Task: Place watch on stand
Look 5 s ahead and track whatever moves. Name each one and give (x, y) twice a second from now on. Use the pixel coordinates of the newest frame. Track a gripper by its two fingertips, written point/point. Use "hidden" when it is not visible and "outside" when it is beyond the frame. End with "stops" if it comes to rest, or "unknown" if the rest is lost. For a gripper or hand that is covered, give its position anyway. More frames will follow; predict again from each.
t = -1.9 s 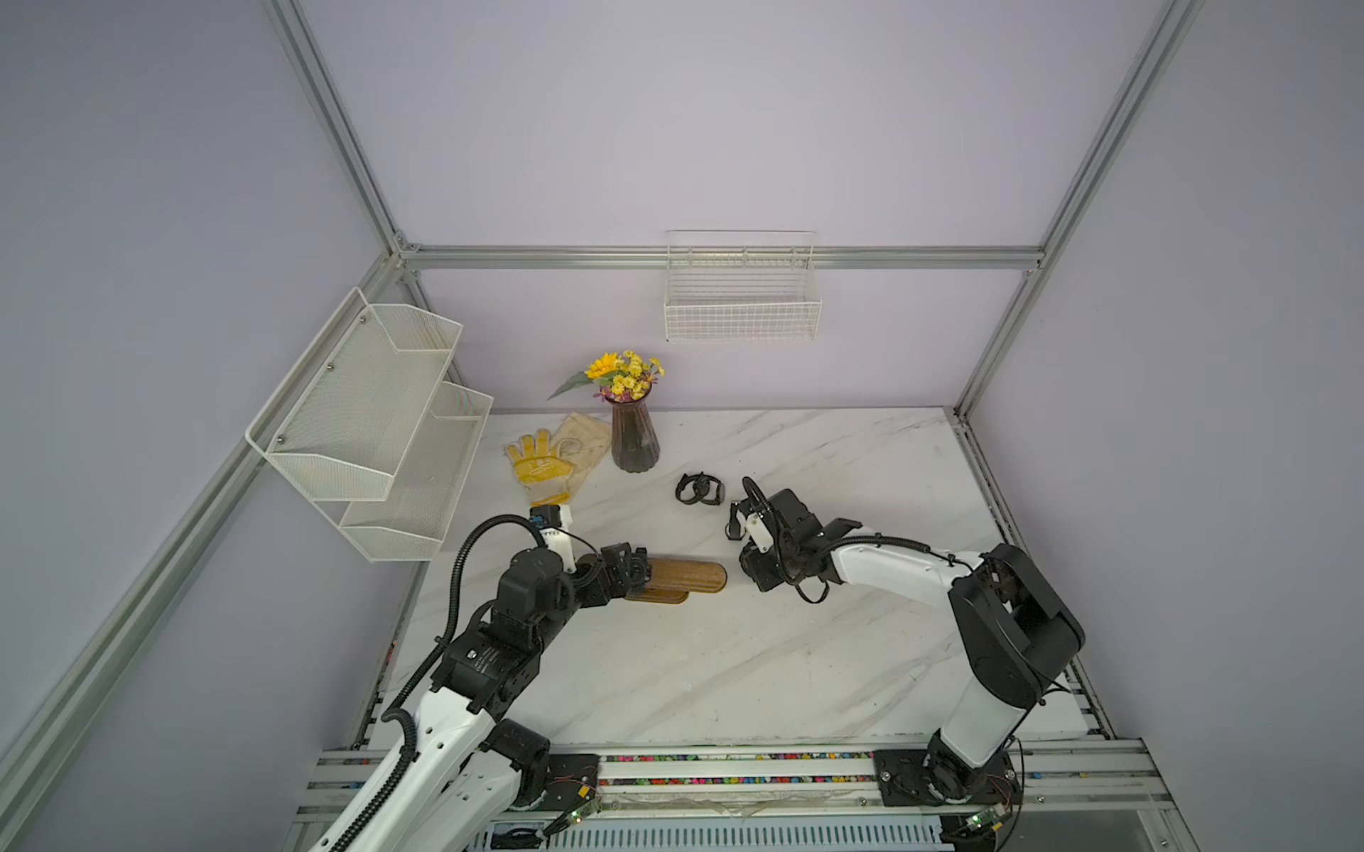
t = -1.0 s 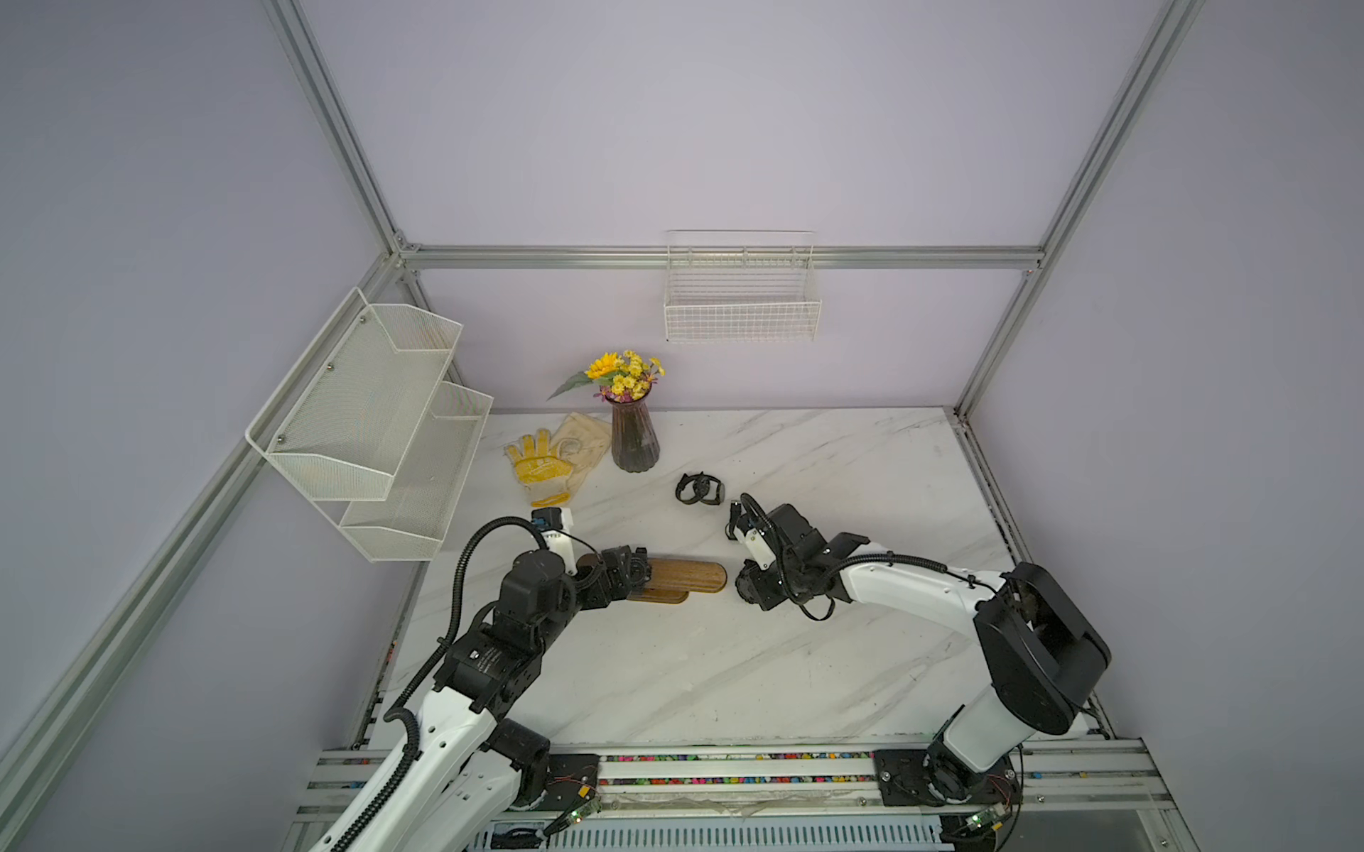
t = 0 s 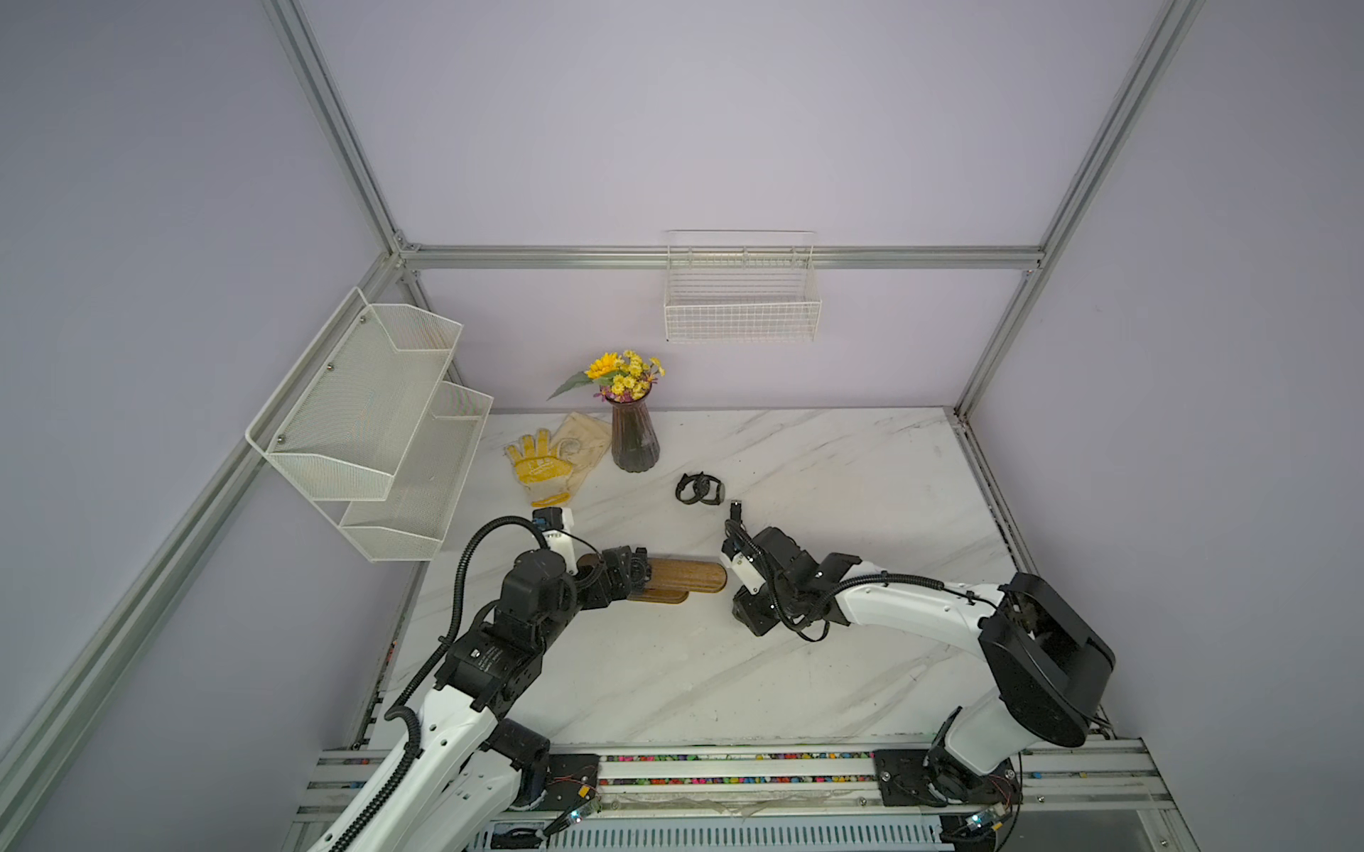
chunky black watch: (746, 603) (746, 605) (744, 601) (746, 574) (742, 540) (731, 536) (715, 543) (708, 546) (701, 548) stops
robot's left gripper: (575, 558)/(628, 550) (575, 558)/(629, 550) (576, 559)/(630, 551) (583, 562)/(636, 554) (610, 545)/(660, 541) (651, 531)/(695, 538) (685, 529)/(724, 543) (695, 534)/(731, 547) (694, 541)/(724, 551) (693, 541)/(719, 550) (688, 531)/(715, 538)
robot's right gripper: (736, 615)/(751, 602) (741, 616)/(752, 608) (741, 612)/(744, 610) (742, 589)/(744, 587) (740, 555)/(743, 553) (721, 560)/(724, 557) (708, 572)/(710, 568) (701, 574)/(703, 570) (696, 576)/(698, 572) (693, 578)/(695, 574) (689, 578)/(696, 563)

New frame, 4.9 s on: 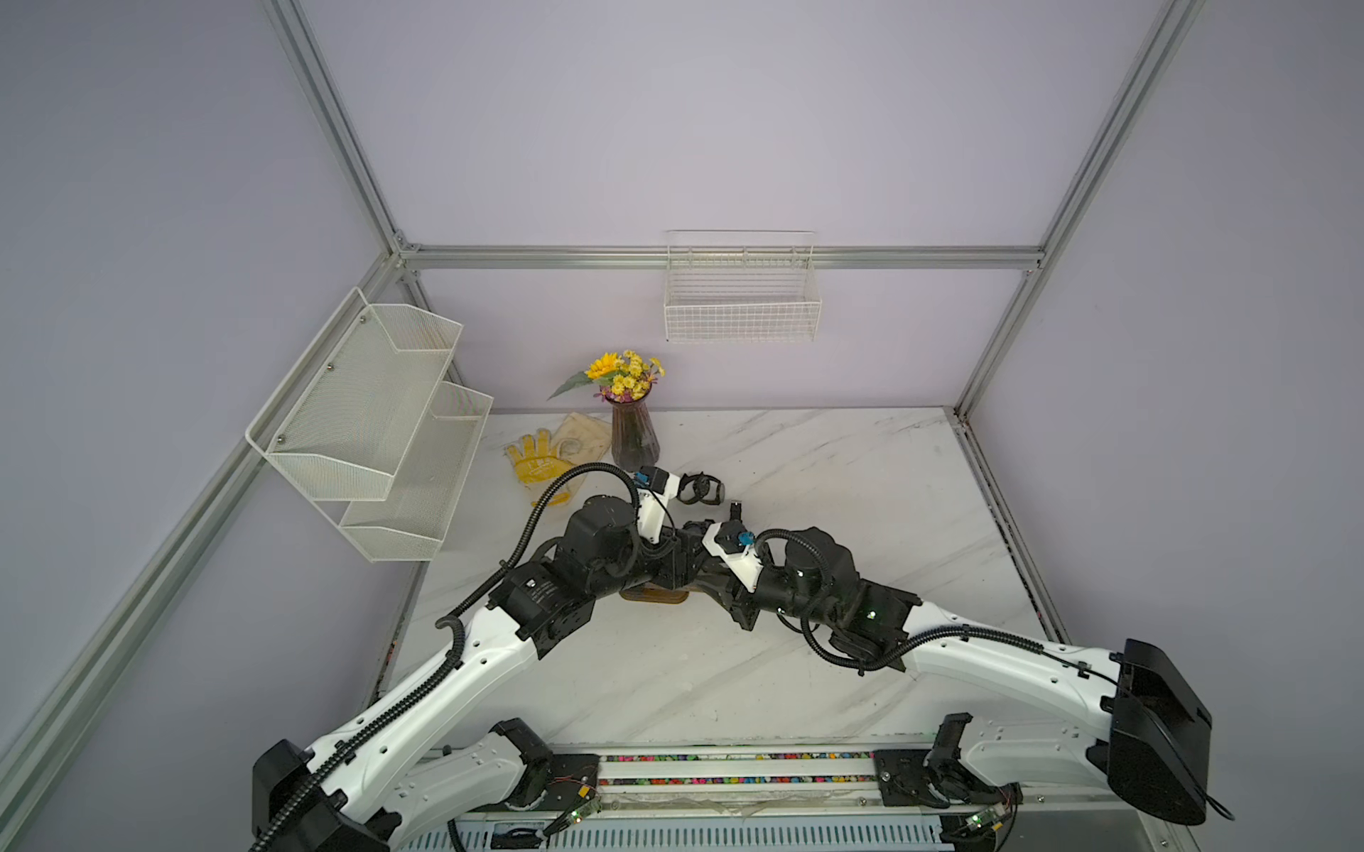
chunky black watch: (695, 543) (696, 541) (699, 543) (695, 554) (688, 560) (686, 560) (682, 559) (676, 554) (622, 528) hidden hidden
robot's left gripper: (686, 534)/(713, 541) (696, 534)/(721, 541) (688, 536)/(720, 547) (674, 550)/(712, 562) (673, 553)/(708, 561) (675, 552)/(707, 558) (685, 557)/(708, 561) (665, 553)/(690, 557) (603, 528)/(635, 533) (558, 555)/(592, 556) (542, 555)/(574, 553)
robot's right gripper: (689, 581)/(696, 566) (693, 566)/(699, 556) (695, 569)/(697, 565) (696, 583)/(697, 579) (691, 588)/(692, 584) (688, 590)/(690, 586) (686, 591)/(687, 587) (688, 597)/(699, 570) (720, 581)/(741, 556) (729, 565)/(758, 538) (733, 558)/(764, 543)

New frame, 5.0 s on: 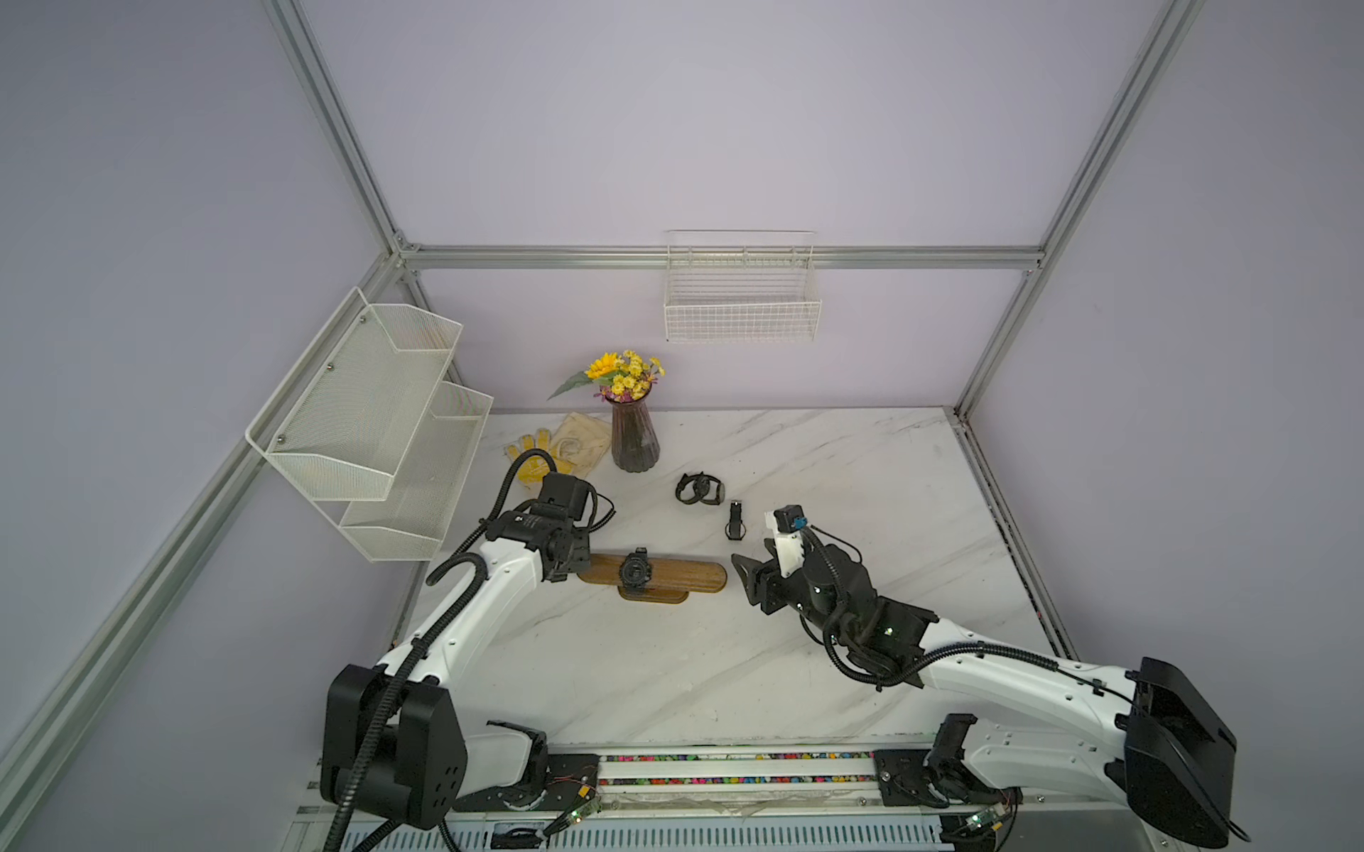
chunky black watch: hidden (578, 567) (588, 567) (597, 568) (601, 571) stops
robot's left gripper: (542, 555)/(574, 553) (560, 560)/(591, 557) (571, 558)/(601, 555) (582, 559)/(612, 558) (583, 573)/(613, 569) (588, 573)/(618, 569) stops
robot's right gripper: (734, 557)/(765, 543) (739, 552)/(769, 540) (736, 559)/(766, 550) (727, 575)/(756, 571) (722, 570)/(749, 567) stops

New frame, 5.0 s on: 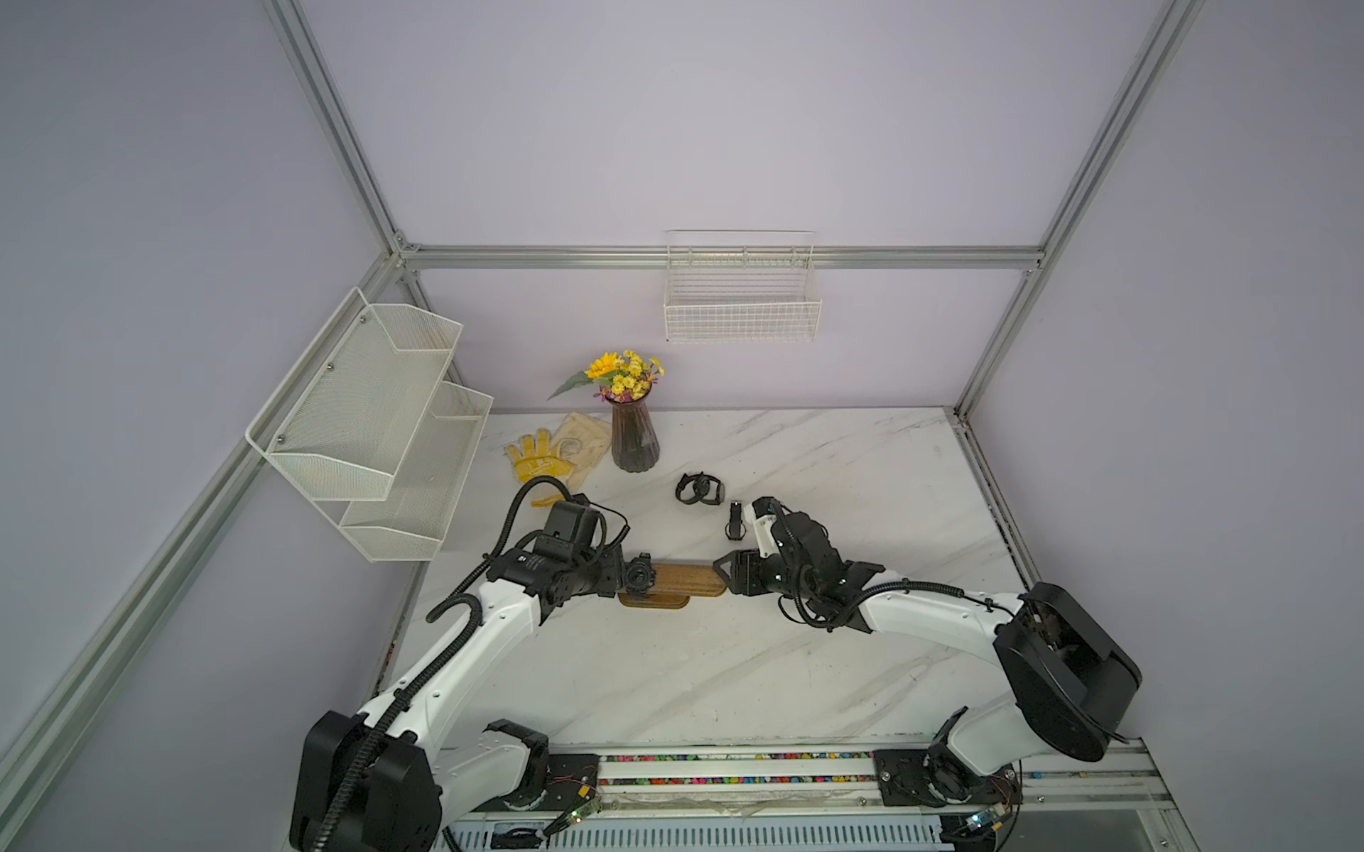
slim black watch: (735, 520) (735, 520) (735, 520) (735, 520) (735, 520) (738, 521) (742, 521) (742, 520) (751, 515) (771, 506) (792, 504)
robot's left gripper: (587, 572)/(624, 565) (558, 537)/(609, 528) (538, 533)/(594, 523) (536, 546)/(590, 533) (536, 550)/(590, 537) stops
robot's right gripper: (715, 565)/(740, 563) (743, 528)/(773, 522) (745, 513)/(778, 509) (742, 505)/(774, 503) (729, 514)/(756, 510) (732, 523)/(750, 520) (750, 525)/(765, 522) (745, 525)/(760, 521) (759, 524)/(761, 524) (781, 507)/(782, 508) (808, 510)/(809, 511)

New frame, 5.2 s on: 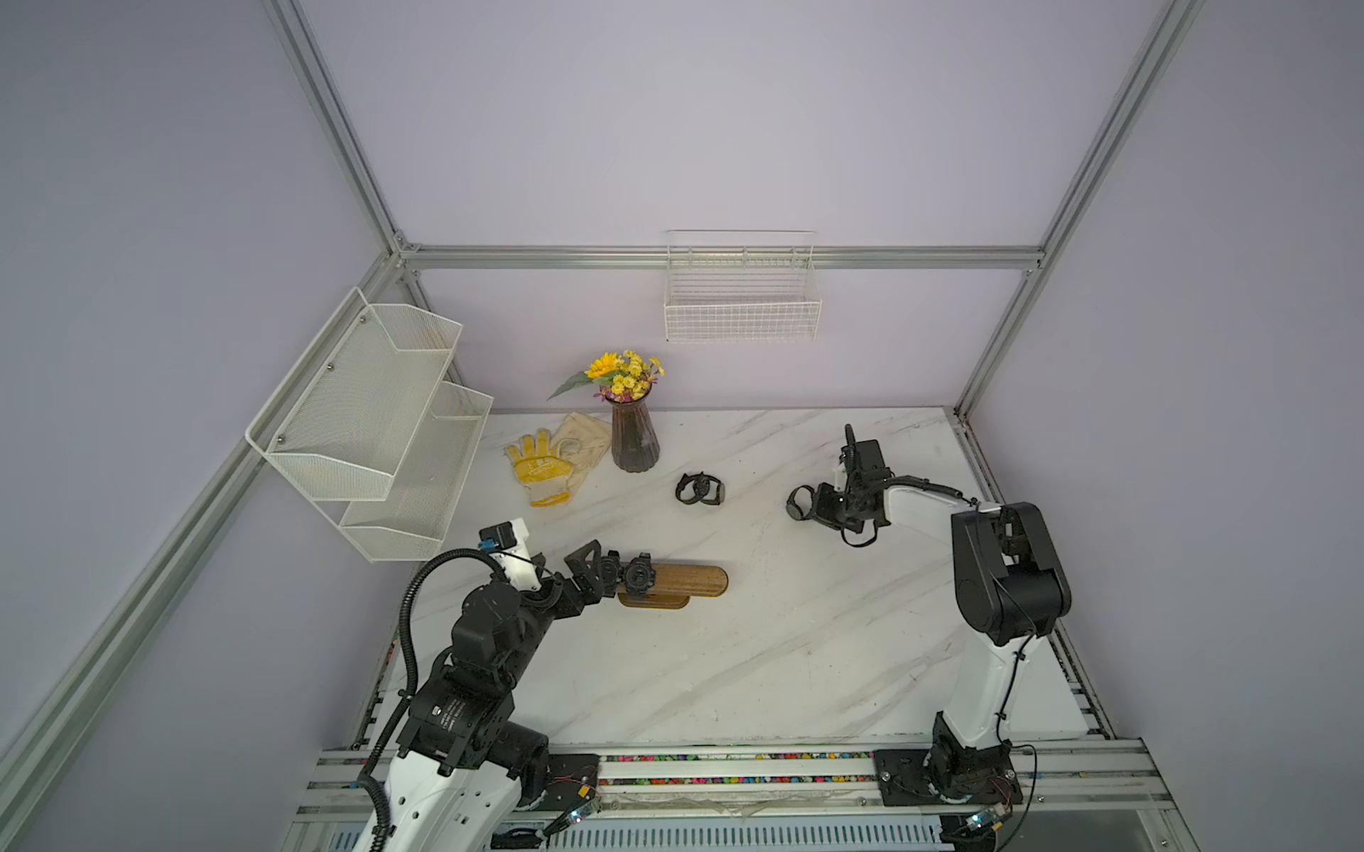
robot's left gripper: (545, 556)/(598, 543) (545, 556)/(598, 544) (549, 557)/(602, 544) (554, 555)/(607, 544) (553, 554)/(606, 543) (553, 554)/(606, 543) (554, 555)/(606, 543) (560, 557)/(613, 546) (562, 557)/(614, 546) (565, 556)/(617, 547) (604, 546)/(653, 548)
robot's right gripper: (812, 514)/(813, 515) (812, 510)/(822, 513) (814, 505)/(828, 510) (775, 483)/(796, 485) (777, 492)/(791, 491) (772, 509)/(779, 507) (773, 514)/(786, 511) (816, 506)/(831, 510) (807, 510)/(821, 515) (811, 513)/(811, 513) (803, 491)/(805, 491)

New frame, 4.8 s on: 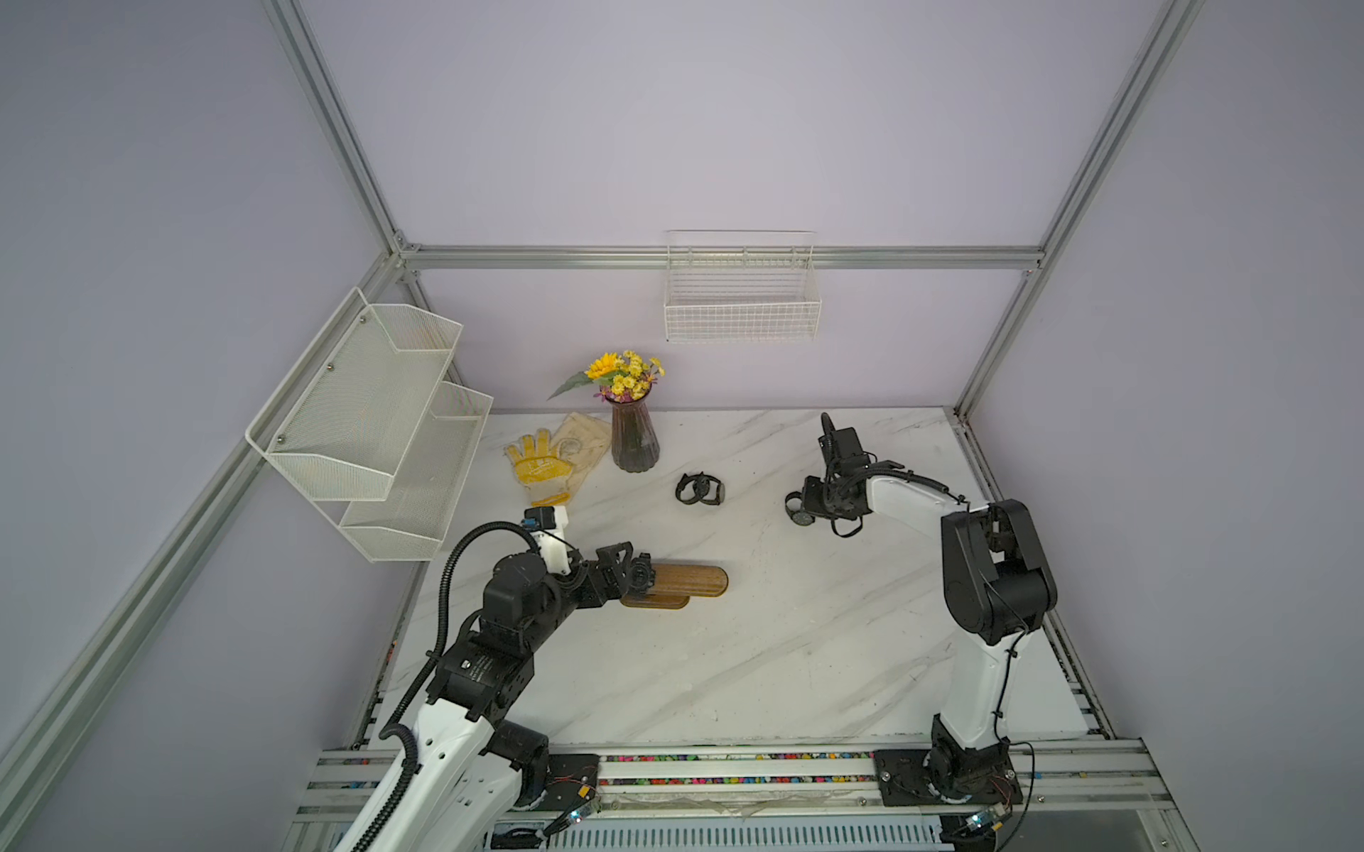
slim black watch: (799, 507) (757, 484) (737, 524) (734, 526) (733, 533) (731, 539) (733, 542) (733, 543) (733, 543) (722, 548) (714, 557)
robot's left gripper: (581, 552)/(631, 546) (672, 528)/(715, 557) (713, 515)/(741, 557) (724, 530)/(743, 569) (726, 541)/(739, 570) (727, 538)/(738, 564) (729, 547)/(737, 565) (734, 556)/(736, 561) (736, 556)/(737, 559) (740, 547)/(741, 549) (735, 557)/(736, 560)
robot's right gripper: (811, 505)/(812, 505) (772, 477)/(773, 477) (748, 514)/(749, 513) (750, 519)/(751, 518) (750, 529)/(751, 528) (746, 533)/(747, 533) (742, 536)/(743, 535) (740, 537)/(741, 536) (739, 527)/(743, 525) (738, 506)/(767, 496) (732, 526)/(767, 519)

